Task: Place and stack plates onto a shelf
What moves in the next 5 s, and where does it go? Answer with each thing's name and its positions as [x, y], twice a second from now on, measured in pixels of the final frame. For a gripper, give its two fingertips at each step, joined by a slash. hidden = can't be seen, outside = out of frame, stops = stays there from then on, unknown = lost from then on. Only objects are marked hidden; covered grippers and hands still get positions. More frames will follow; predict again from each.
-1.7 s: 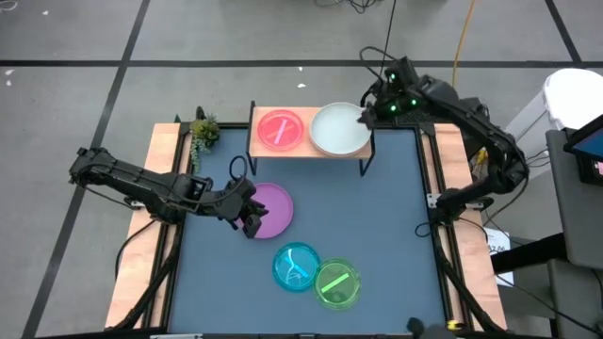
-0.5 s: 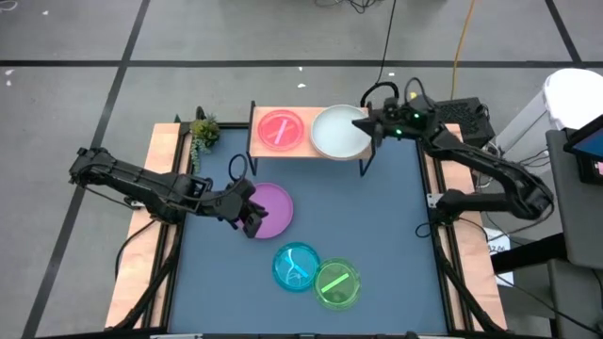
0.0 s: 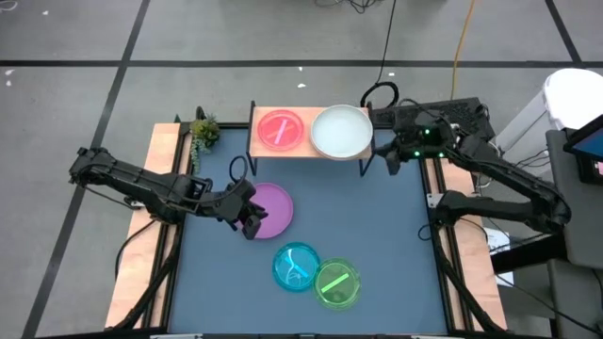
robot's left gripper: [265, 210]/[268, 215] [265, 212]/[268, 217] [265, 212]/[268, 217] [265, 212]/[268, 217] [264, 216]/[267, 221] [264, 217]/[267, 221] [264, 215]/[267, 220] [262, 218]/[265, 223] [254, 244]/[258, 247] [259, 278]/[264, 278] [260, 281]/[266, 281]
robot's right gripper: [372, 150]/[372, 150] [364, 154]/[364, 154] [360, 151]/[360, 151] [362, 150]/[362, 150] [365, 132]/[365, 132] [358, 118]/[358, 118] [360, 117]/[360, 117] [369, 114]/[369, 114] [363, 156]/[363, 156] [364, 173]/[364, 173] [366, 180]/[366, 180]

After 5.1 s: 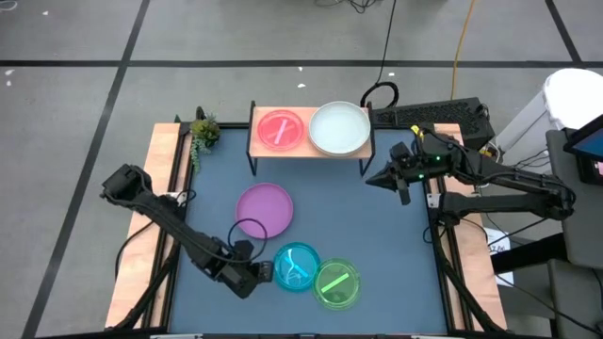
translucent blue plate: [296, 266] [296, 266] [297, 266] [299, 266] [299, 265] [298, 262] [291, 242] [284, 201] [276, 160] [269, 120] [276, 119]
robot's left gripper: [257, 278]/[265, 278] [260, 270]/[274, 270] [269, 270]/[280, 270] [275, 265]/[282, 265] [276, 261]/[277, 261] [275, 258]/[275, 258] [266, 237]/[266, 237] [262, 197]/[262, 197] [251, 152]/[251, 152] [244, 121]/[244, 121] [254, 121]/[254, 121]

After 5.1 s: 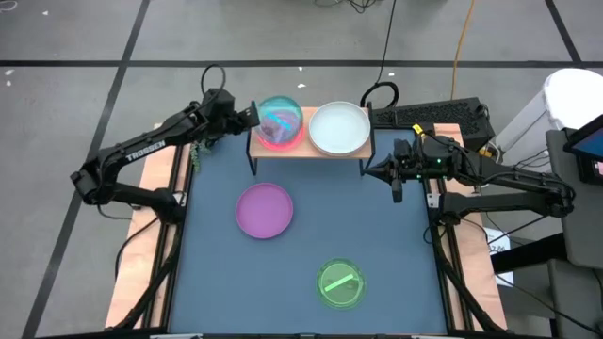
robot's left gripper: [256, 121]/[256, 121] [256, 122]/[256, 122] [253, 122]/[253, 122] [253, 124]/[254, 124] [254, 122]/[257, 121] [258, 131]/[261, 131] [262, 177]/[264, 179] [257, 199]/[259, 201] [255, 208]/[257, 210] [254, 211]/[256, 212] [247, 221]/[248, 224]
robot's right gripper: [365, 170]/[365, 170] [365, 170]/[365, 170] [365, 170]/[365, 170] [365, 170]/[365, 170] [365, 170]/[365, 170] [365, 173]/[365, 173] [368, 185]/[368, 185] [368, 183]/[368, 183] [368, 189]/[368, 189] [359, 194]/[359, 194] [332, 192]/[332, 192]

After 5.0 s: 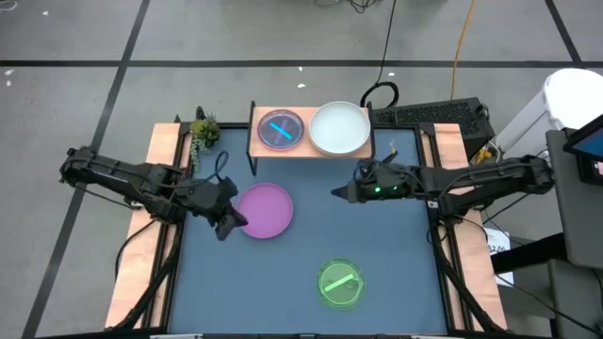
purple plate: [264, 210] [264, 210] [264, 210] [264, 210] [264, 210] [264, 210] [264, 210] [263, 211] [261, 214] [264, 221] [264, 224]
robot's left gripper: [247, 221]/[248, 224] [235, 207]/[236, 210] [238, 210]/[239, 213] [242, 216]/[243, 219] [242, 217]/[243, 220] [242, 217]/[243, 219] [242, 215]/[243, 218] [242, 214]/[243, 217] [242, 214]/[243, 217] [240, 215]/[241, 218] [239, 219]/[240, 222]
robot's right gripper: [332, 192]/[332, 192] [312, 203]/[315, 204] [300, 205]/[304, 207] [290, 208]/[295, 210] [291, 205]/[296, 206] [292, 207]/[296, 208] [288, 213]/[292, 214] [288, 212]/[291, 213] [289, 215]/[289, 215] [297, 212]/[297, 212] [293, 214]/[296, 215]

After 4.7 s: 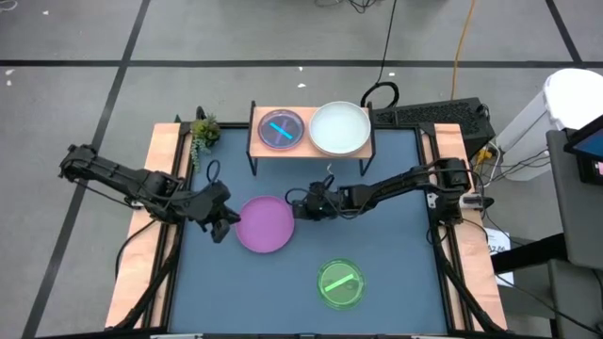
purple plate: [265, 224] [264, 224] [264, 224] [267, 221] [290, 205] [313, 188] [336, 171] [340, 152] [346, 135] [345, 123] [344, 111]
robot's right gripper: [297, 213]/[297, 213] [292, 218]/[297, 219] [288, 219]/[293, 220] [291, 218]/[292, 218] [305, 209]/[305, 209] [344, 195]/[344, 195] [364, 175]/[364, 175] [363, 160]/[363, 160] [377, 140]/[377, 140] [376, 128]/[376, 128] [376, 111]/[376, 111]

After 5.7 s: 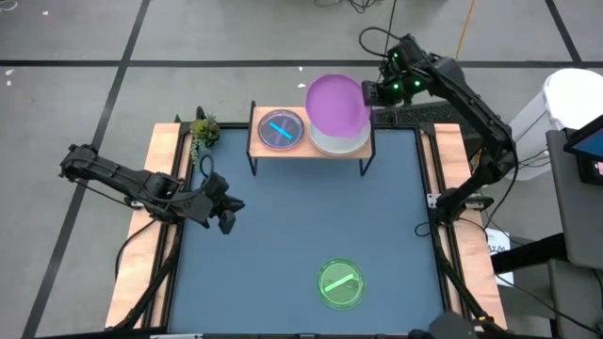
purple plate: [338, 106] [342, 121] [344, 122] [347, 122] [347, 121] [331, 123] [336, 125] stops
robot's left gripper: [243, 203]/[245, 206] [252, 207]/[254, 210] [255, 208]/[257, 211] [256, 208]/[257, 211] [257, 212]/[258, 215] [257, 214]/[258, 217] [256, 215]/[258, 218] [256, 218]/[258, 221] [256, 219]/[257, 222] [256, 219]/[258, 222] [270, 228]/[272, 230]
robot's right gripper: [366, 103]/[366, 103] [368, 118]/[368, 118] [370, 118]/[370, 119] [373, 118]/[373, 118] [373, 117]/[373, 117] [358, 119]/[358, 119] [363, 122]/[363, 122] [364, 123]/[366, 123] [369, 117]/[374, 118] [375, 144]/[380, 143] [376, 163]/[380, 159]

